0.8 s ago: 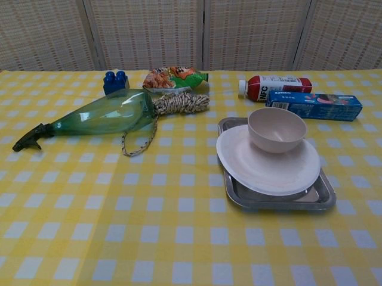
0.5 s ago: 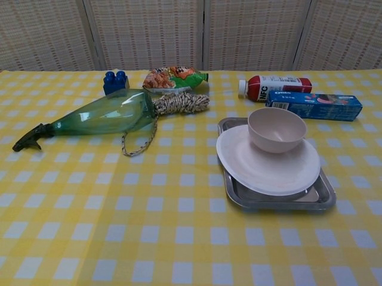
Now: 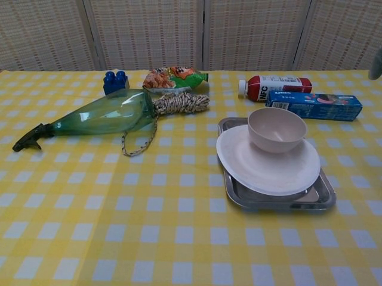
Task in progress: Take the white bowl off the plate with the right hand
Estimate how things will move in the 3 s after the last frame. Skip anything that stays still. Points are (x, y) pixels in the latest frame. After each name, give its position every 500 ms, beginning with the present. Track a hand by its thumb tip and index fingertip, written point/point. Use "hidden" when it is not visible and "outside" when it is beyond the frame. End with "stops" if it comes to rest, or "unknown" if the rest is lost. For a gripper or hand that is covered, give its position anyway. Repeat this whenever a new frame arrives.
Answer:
white bowl: (277, 130) (277, 130) (277, 130) (282, 115) (231, 128) (189, 150) (186, 164)
right robot hand: (381, 110)/(372, 78) (338, 138)/(324, 113) (305, 146)/(292, 128) (291, 136)/(289, 127) (244, 150)/(244, 143) (217, 172)/(191, 146) (227, 184)/(163, 132)

